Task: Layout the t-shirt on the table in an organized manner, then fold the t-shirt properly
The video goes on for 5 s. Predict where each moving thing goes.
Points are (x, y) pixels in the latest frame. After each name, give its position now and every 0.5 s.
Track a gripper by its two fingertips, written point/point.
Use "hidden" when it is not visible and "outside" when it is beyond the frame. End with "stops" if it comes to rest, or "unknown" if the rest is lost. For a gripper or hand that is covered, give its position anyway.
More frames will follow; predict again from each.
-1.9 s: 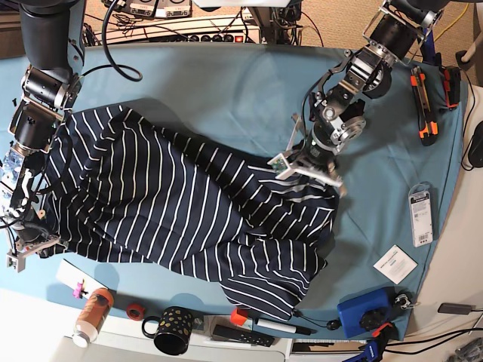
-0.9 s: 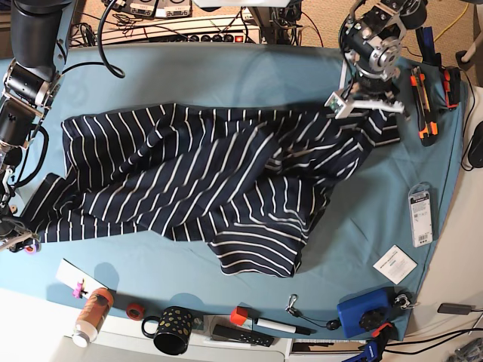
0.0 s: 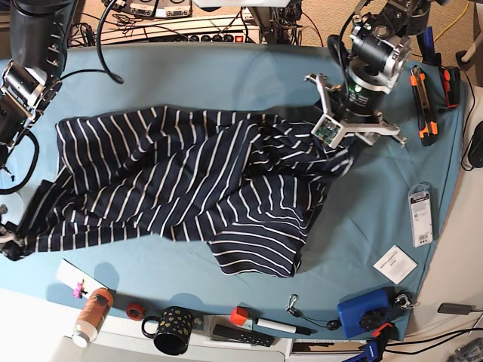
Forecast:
navy striped t-shirt: (198, 180) (200, 176) (203, 175) (206, 174) (207, 173) (207, 173) (207, 173) (210, 176) (216, 189) (219, 192) (219, 192)
robot's left gripper: (346, 161)/(328, 148) (320, 189)/(301, 175) (301, 221)/(287, 208) (311, 278)/(310, 277) (318, 259)/(300, 247) (309, 228)/(291, 213) (314, 210)/(296, 197) (291, 265)/(289, 264) (331, 322)/(329, 321) (358, 335)/(342, 331) (347, 347)/(330, 341)
robot's right gripper: (21, 252)/(15, 249) (20, 243)/(15, 239) (21, 242)/(15, 238) (23, 236)/(17, 233) (27, 218)/(22, 215) (27, 217)/(22, 214) (30, 213)/(24, 210) (32, 212)/(26, 209) (32, 211)/(27, 208) (32, 211)/(27, 208) (35, 217)/(29, 215)

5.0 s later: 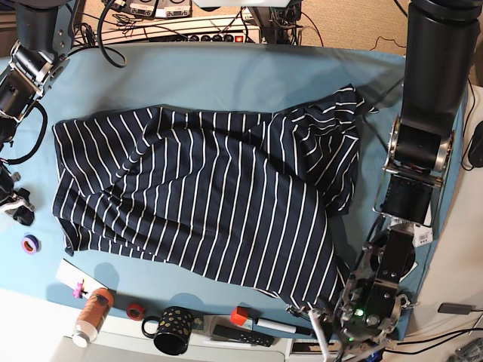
navy striped t-shirt: (219, 192) (219, 192) (219, 192) (219, 192) (219, 192) (219, 192) (219, 192) (210, 188) (207, 186) stops
robot's left gripper: (347, 347)/(330, 341) (337, 325)/(320, 317) (354, 205)/(337, 196) (434, 138)/(416, 134) (462, 127)/(444, 125) (456, 129)/(439, 127) (456, 131)/(439, 130) (455, 134)/(438, 132) (401, 110)/(385, 106) (401, 112)/(385, 108) (382, 90)/(366, 84)
robot's right gripper: (35, 217)/(29, 215) (29, 221)/(25, 217) (0, 203)/outside (45, 134)/(39, 132) (59, 120)/(49, 117) (79, 163)/(68, 161) (80, 155)/(79, 155) (58, 135)/(57, 135) (59, 106)/(58, 105) (60, 118)/(59, 117) (63, 69)/(62, 69)

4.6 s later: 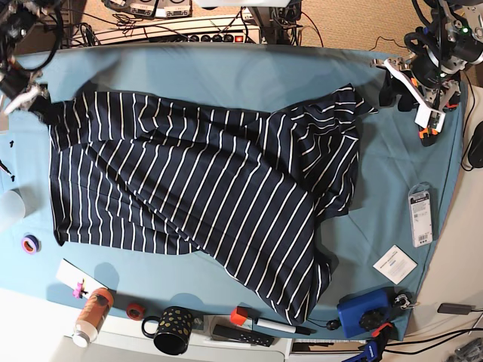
navy striped t-shirt: (206, 186) (206, 183) (205, 179) (208, 173) (223, 157) (223, 157) (224, 160) (224, 161) (226, 161) (232, 162) (240, 164)
robot's left gripper: (401, 112)/(385, 108) (379, 92)/(363, 85) (342, 105)/(326, 93) (364, 93)/(363, 92) (375, 72)/(359, 64) (362, 92)/(344, 84) (387, 143)/(367, 138) (384, 170)/(365, 164) (377, 176)/(361, 172) (399, 175)/(398, 175) (415, 168)/(413, 168)
robot's right gripper: (61, 117)/(60, 117) (62, 66)/(61, 66) (62, 66)/(61, 66) (60, 64)/(60, 64) (48, 90)/(47, 90) (49, 90)/(48, 90) (49, 90)/(48, 89) (49, 90)/(48, 90) (49, 90)/(48, 90) (50, 87)/(49, 86) (46, 88)/(45, 88)

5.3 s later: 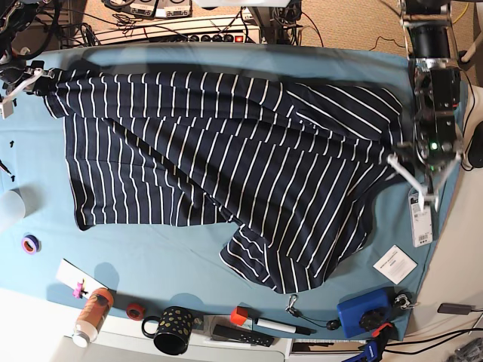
navy striped t-shirt: (239, 164) (239, 165) (239, 165) (239, 165) (239, 165) (251, 175) (259, 180) stops
robot's left gripper: (423, 173)/(409, 175) (412, 219)/(397, 219) (367, 254)/(354, 248) (370, 248)/(359, 242) (358, 243)/(356, 242) (387, 288)/(385, 287) (416, 285)/(404, 285) (405, 321)/(391, 319) (390, 228)/(379, 225) (457, 128)/(445, 128) (481, 108)/(471, 108)
robot's right gripper: (49, 85)/(42, 85) (11, 127)/(3, 126) (72, 155)/(63, 156) (97, 153)/(88, 155) (96, 153)/(88, 154) (93, 143)/(84, 145) (93, 148)/(84, 149) (93, 150)/(84, 152) (93, 148)/(84, 149) (131, 144)/(124, 147) (90, 122)/(84, 121)

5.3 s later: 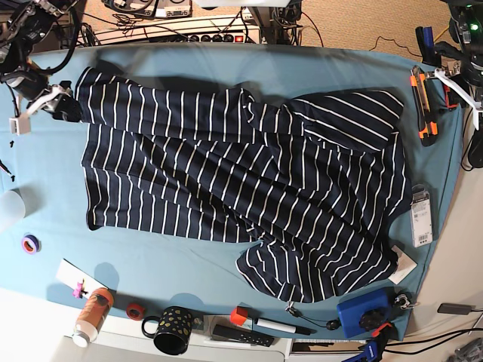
navy striped t-shirt: (259, 179) (259, 179) (259, 179) (259, 180) (257, 179) (257, 179) (257, 179) (257, 179) (259, 171) (259, 168) (257, 168)
robot's left gripper: (479, 109)/(467, 110) (479, 110)/(467, 110) (479, 110)/(467, 110) (414, 104)/(403, 102) (399, 137)/(369, 123) (383, 153)/(360, 135) (382, 150)/(361, 134) (376, 140)/(375, 139) (406, 97)/(405, 97) (424, 88)/(423, 88) (415, 84)/(414, 83)
robot's right gripper: (82, 112)/(71, 111) (105, 114)/(92, 116) (107, 114)/(106, 114) (123, 105)/(123, 105) (81, 107)/(81, 108) (81, 107)/(80, 108) (81, 107)/(80, 108) (80, 106)/(79, 107) (80, 106)/(79, 106) (62, 105)/(62, 105) (52, 111)/(51, 111)

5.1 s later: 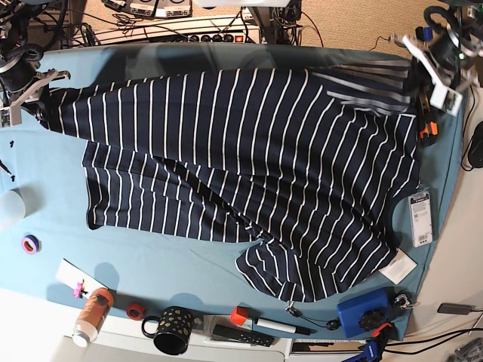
navy striped t-shirt: (257, 167) (254, 177) (249, 190) (249, 193) (250, 196) stops
robot's left gripper: (410, 93)/(409, 93) (386, 144)/(385, 143) (380, 192)/(379, 191) (376, 208)/(375, 207) (384, 233)/(372, 227) (388, 252)/(373, 247) (452, 171)/(436, 169) (468, 155)/(452, 153) (468, 155)/(452, 153) (461, 157)/(445, 155) (407, 165)/(392, 164)
robot's right gripper: (52, 111)/(51, 111) (63, 115)/(63, 115) (67, 160)/(66, 160) (66, 176)/(66, 176) (83, 185)/(76, 184) (58, 243)/(50, 241) (19, 208)/(10, 207) (62, 124)/(53, 119) (80, 129)/(76, 124) (117, 125)/(110, 122) (118, 127)/(110, 125)

